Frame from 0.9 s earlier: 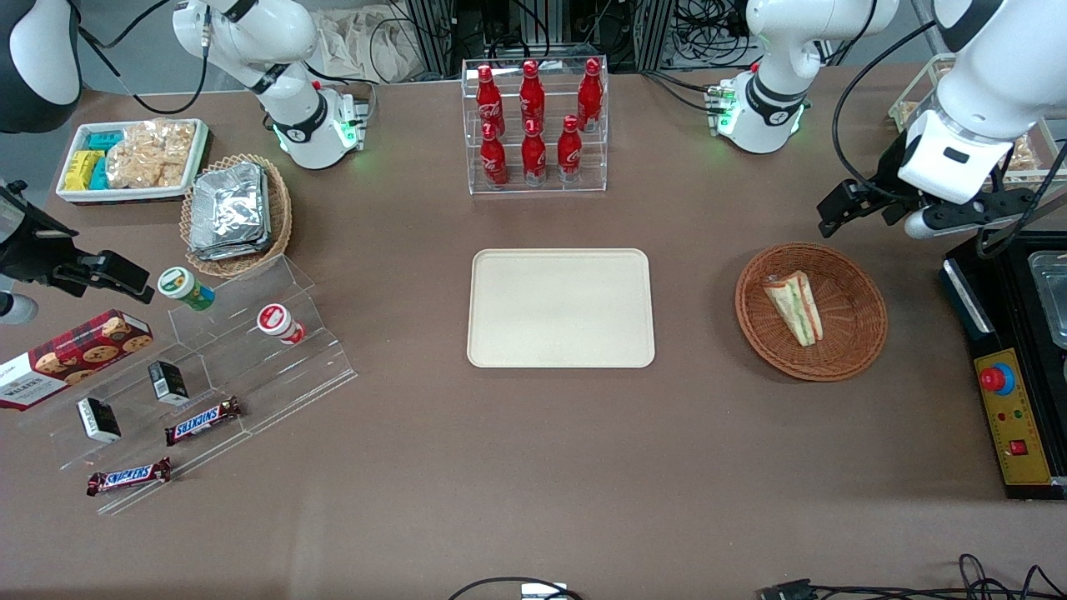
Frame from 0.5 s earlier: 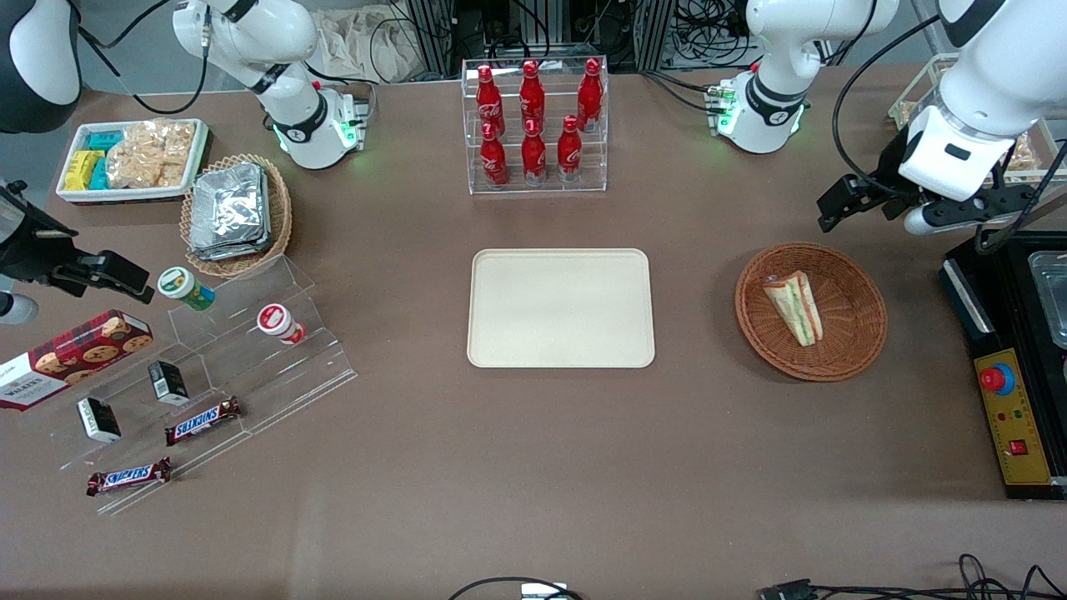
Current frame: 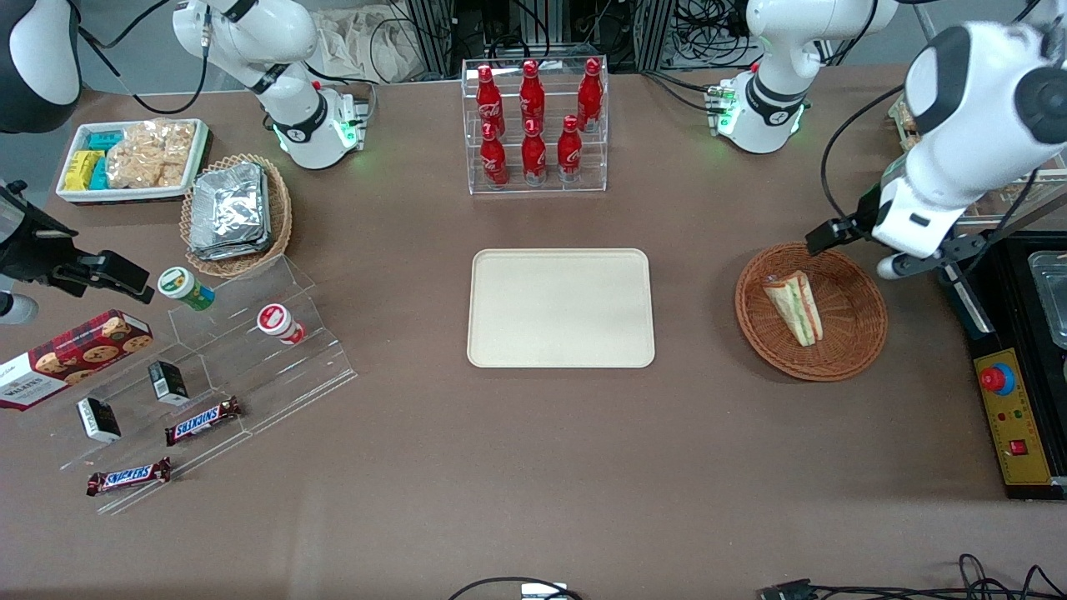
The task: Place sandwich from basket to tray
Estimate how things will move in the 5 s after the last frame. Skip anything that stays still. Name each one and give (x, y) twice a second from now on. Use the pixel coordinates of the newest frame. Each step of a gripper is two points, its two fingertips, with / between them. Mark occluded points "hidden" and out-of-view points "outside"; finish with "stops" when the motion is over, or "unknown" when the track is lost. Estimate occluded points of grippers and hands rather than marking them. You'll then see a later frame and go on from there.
triangular sandwich: (795, 307) (795, 307) (795, 307) (796, 307) (813, 297) (785, 279) (733, 262) (682, 244) (644, 285) (629, 311) (625, 311)
gripper: (812, 251)/(862, 236) (791, 288)/(832, 271) (780, 302)/(817, 286) (785, 301)/(805, 292) (797, 295)/(809, 290) (865, 236)/(881, 231) (818, 200)/(829, 199) (668, 188)/(679, 188) (627, 259)/(636, 258) (619, 291)/(627, 290) (616, 295)/(627, 294)

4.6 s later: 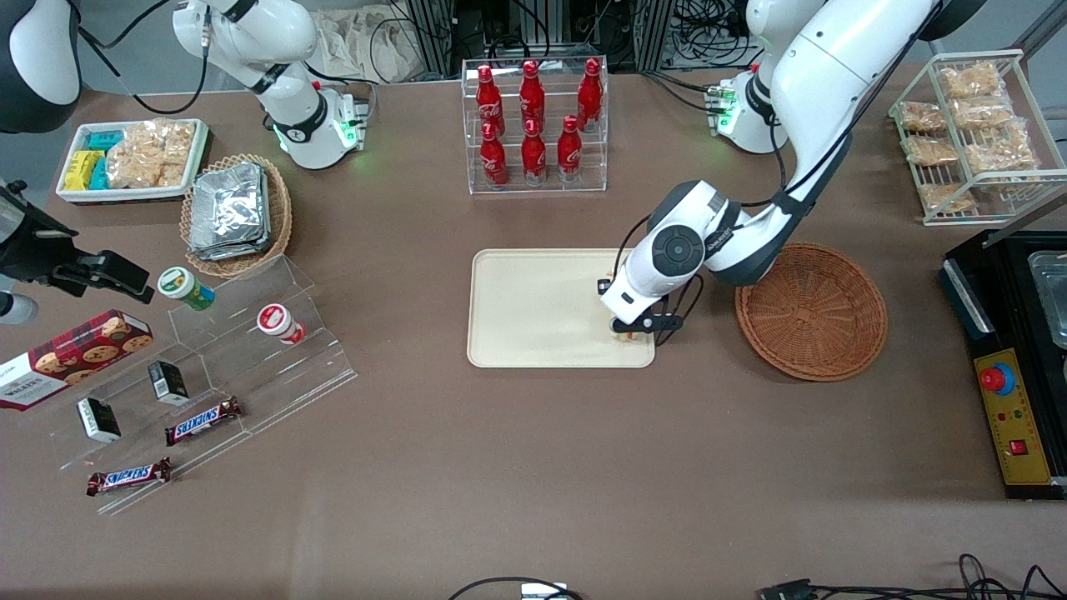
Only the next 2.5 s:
gripper: (618, 292)/(625, 292) (614, 295)/(632, 294) (613, 296)/(658, 291) (706, 253)/(764, 240) (854, 253)/(915, 242) (867, 254)/(931, 245)

